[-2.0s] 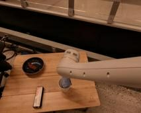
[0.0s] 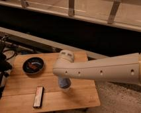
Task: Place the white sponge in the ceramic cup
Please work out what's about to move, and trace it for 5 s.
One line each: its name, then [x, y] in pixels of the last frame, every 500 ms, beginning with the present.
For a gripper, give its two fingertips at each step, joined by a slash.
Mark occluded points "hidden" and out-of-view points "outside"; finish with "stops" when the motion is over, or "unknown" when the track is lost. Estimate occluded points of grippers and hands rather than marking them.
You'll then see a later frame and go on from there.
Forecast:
grey-blue sponge: [63, 80] [63, 81] [63, 80] [63, 80] [63, 80] [63, 80] [62, 80] [62, 80] [62, 80] [66, 76] [65, 78]
robot's right gripper: [64, 76]/[65, 76] [64, 76]/[65, 76] [63, 76]/[66, 75] [64, 75]/[65, 75] [66, 74]/[67, 74] [65, 75]/[66, 75] [64, 76]/[65, 76] [64, 76]/[65, 76] [65, 74]/[66, 74] [70, 72]/[71, 72] [70, 74]/[71, 74]

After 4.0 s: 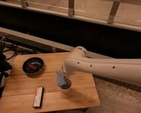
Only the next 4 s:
grey-blue sponge: [62, 80] [66, 76] [65, 78] [65, 79] [65, 79] [65, 80] stops
robot's right gripper: [65, 74]/[66, 74] [70, 72]/[71, 72] [70, 74]/[71, 74] [70, 75]/[71, 75] [69, 75]/[70, 75] [69, 75]/[70, 75] [68, 75]/[69, 75] stops

